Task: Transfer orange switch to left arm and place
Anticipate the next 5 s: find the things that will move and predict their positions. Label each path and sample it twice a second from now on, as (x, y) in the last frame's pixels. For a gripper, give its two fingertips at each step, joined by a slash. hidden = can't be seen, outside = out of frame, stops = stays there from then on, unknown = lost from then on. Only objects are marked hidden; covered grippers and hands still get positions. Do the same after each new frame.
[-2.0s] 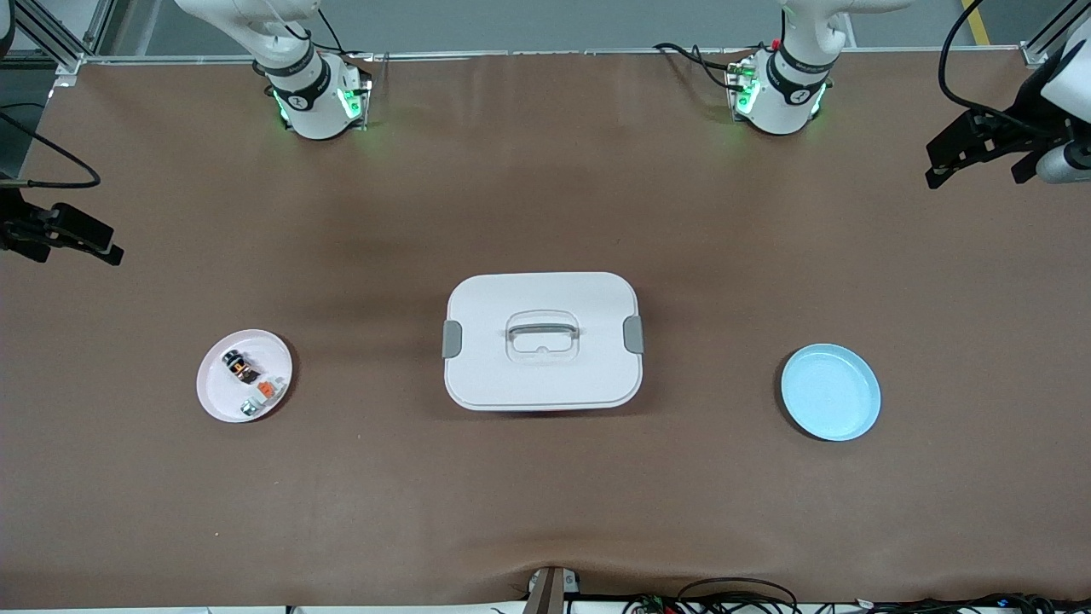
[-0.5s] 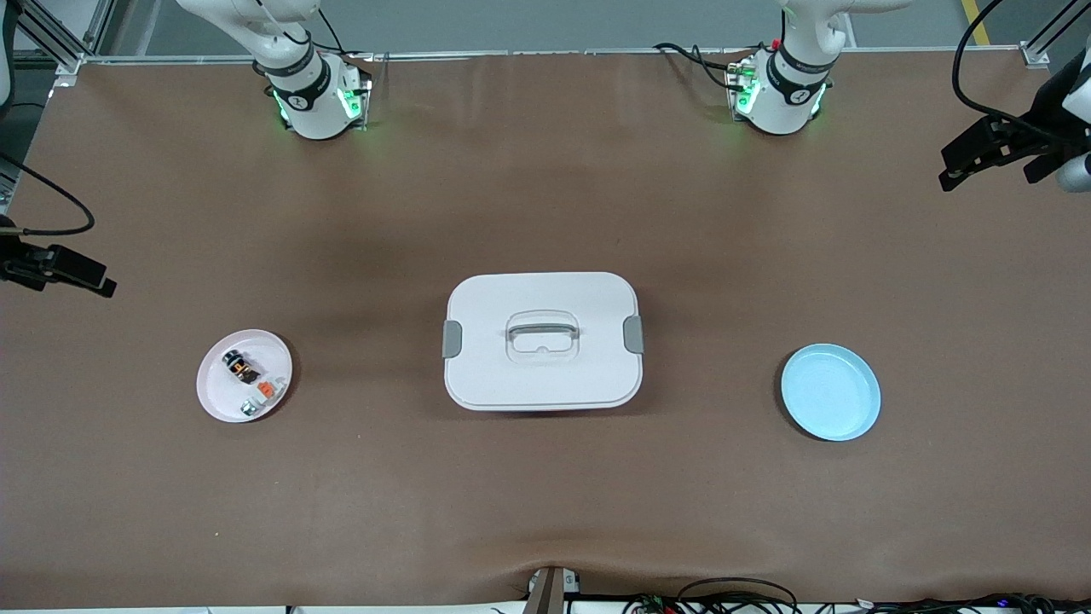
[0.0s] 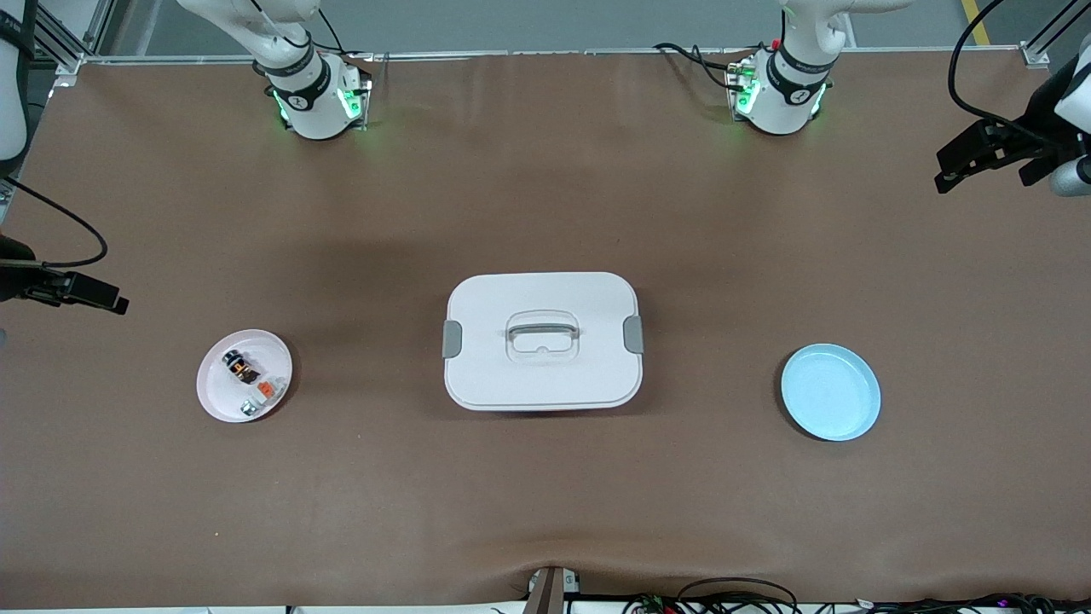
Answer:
robot's left gripper: (940, 187)/(1017, 181) (929, 187)/(1005, 181) (923, 186)/(997, 180) (920, 184)/(994, 178) stops
robot's right gripper: (63, 300)/(123, 307) (73, 315)/(120, 336) (128, 337)/(166, 360) (157, 349)/(189, 376) (179, 358)/(209, 385) (188, 363)/(217, 391) (204, 361)/(231, 388) (209, 359)/(236, 387) (212, 358)/(238, 385) (217, 356)/(243, 383) (221, 354)/(248, 380)

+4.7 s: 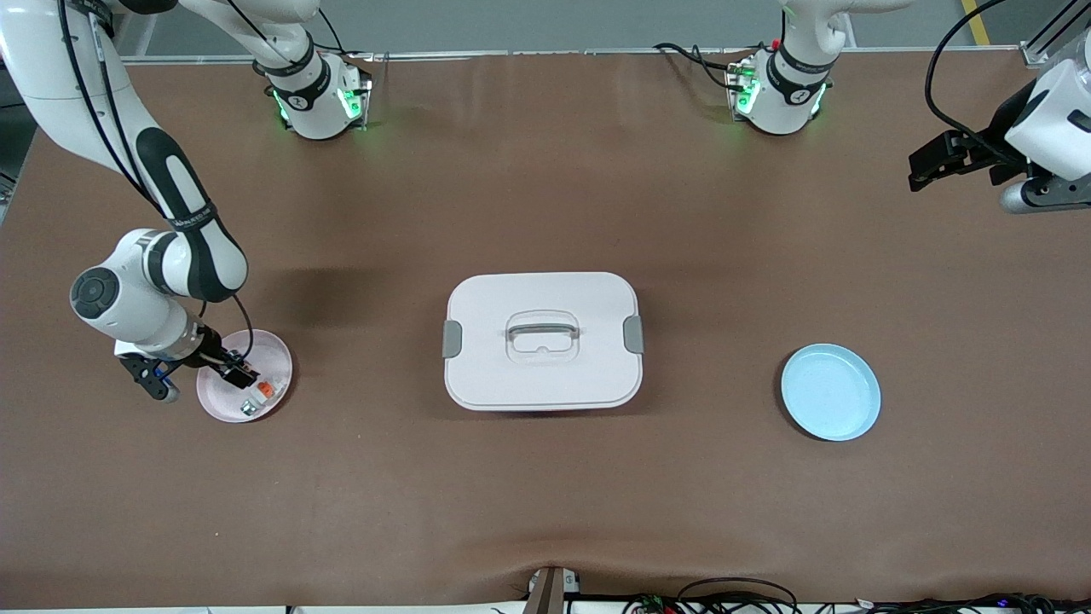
black and orange switch: (240, 367) (240, 367) (240, 367) (243, 364) (247, 360) (268, 351) (313, 334) (359, 318) (421, 297) (483, 276) (545, 255)
robot's left gripper: (913, 185)/(987, 179) (914, 184)/(987, 178) (916, 180)/(990, 174) (916, 180)/(990, 174) (933, 189)/(1008, 181) (932, 189)/(1007, 181) (908, 187)/(981, 183) (871, 187)/(943, 189) (862, 195)/(932, 202) (805, 189)/(863, 204) (756, 178)/(801, 200)
robot's right gripper: (221, 354)/(248, 381) (221, 354)/(249, 380) (225, 354)/(250, 378) (230, 354)/(251, 373) (237, 347)/(256, 369) (241, 338)/(258, 363) (308, 323)/(321, 354) (356, 292)/(367, 329) (424, 254)/(438, 290) (485, 224)/(506, 257) (534, 234)/(556, 265)

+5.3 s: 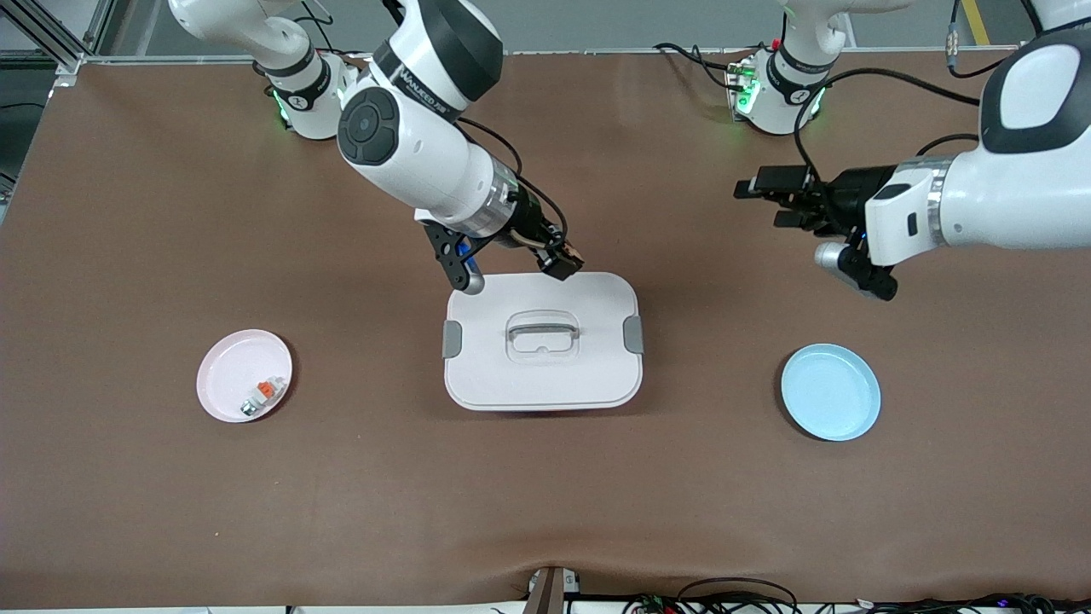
black and orange switch: (568, 258) (590, 266) (604, 271) (611, 269) (620, 265) (625, 259) (627, 261) (629, 263) (629, 263) (631, 263) (671, 274)
robot's left gripper: (737, 189)/(774, 216) (690, 202)/(727, 231) (679, 195)/(714, 220) (636, 216)/(667, 236) (618, 225)/(644, 240) (626, 237)/(651, 249) (619, 251)/(643, 262) (615, 257)/(629, 263) (616, 258)/(630, 264) (614, 254)/(628, 261) (630, 254)/(645, 261)
robot's right gripper: (553, 234)/(575, 266) (579, 239)/(599, 274) (595, 249)/(613, 284) (601, 247)/(619, 283) (610, 243)/(627, 278) (616, 239)/(632, 274) (622, 239)/(636, 276) (623, 243)/(637, 280) (624, 244)/(637, 281) (622, 239)/(640, 287) (616, 245)/(635, 292)

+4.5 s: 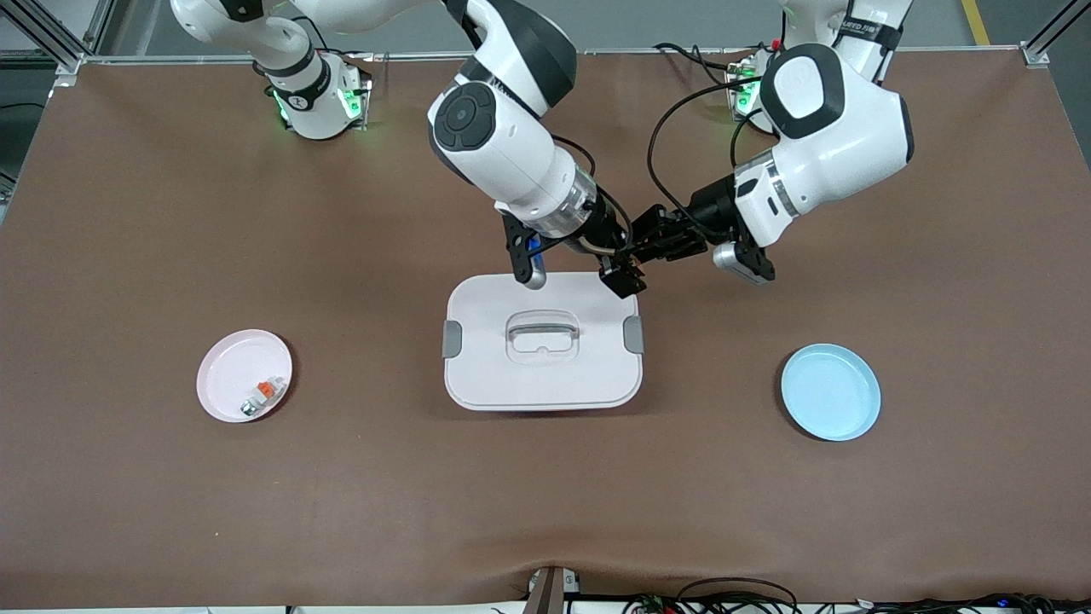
black and orange switch: (631, 263) (672, 274) (714, 285) (759, 297) (811, 309) (834, 318) (855, 323) (872, 326) (872, 330) (867, 338) (864, 346)
robot's left gripper: (614, 254)/(628, 261) (631, 254)/(645, 261) (693, 261)/(709, 268) (742, 284)/(760, 290) (796, 299)/(814, 302) (823, 309)/(843, 311) (842, 316)/(862, 318) (856, 320)/(877, 319) (859, 322)/(880, 318) (850, 334)/(870, 327) (845, 339)/(865, 333)
robot's right gripper: (622, 239)/(640, 287) (615, 246)/(635, 292) (582, 260)/(617, 296) (505, 286)/(554, 306) (381, 308)/(439, 310) (231, 311)/(294, 305) (154, 294)/(222, 289) (96, 303)/(164, 304) (56, 284)/(125, 288) (28, 278)/(98, 286) (27, 276)/(97, 283)

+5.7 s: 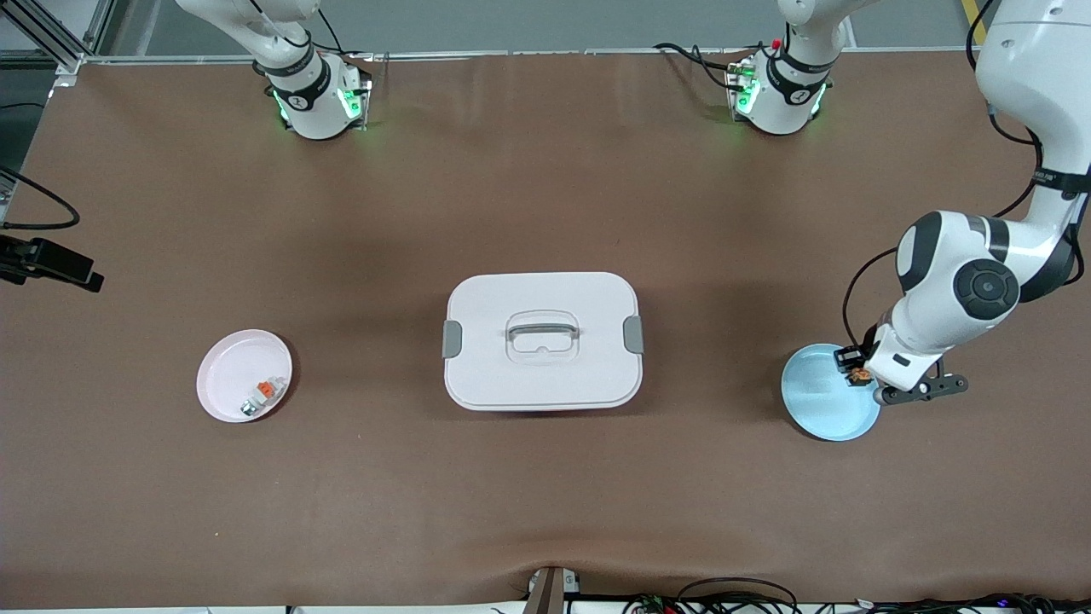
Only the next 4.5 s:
black and orange switch: (856, 370) (844, 394) (839, 403) stops
robot's left gripper: (843, 369)/(864, 365) (838, 390)/(864, 386) (857, 396)/(910, 389) (913, 321)/(981, 308) (923, 272)/(999, 263) (942, 224)/(1026, 221) (953, 198)/(1035, 200) (916, 192)/(994, 198) (912, 180)/(987, 184) (953, 171)/(1026, 169)
robot's right gripper: (28, 277)/(98, 284) (20, 277)/(89, 285) (9, 266)/(80, 273) (22, 256)/(90, 263) (33, 248)/(100, 254) (34, 246)/(101, 252) (34, 248)/(103, 250) stops

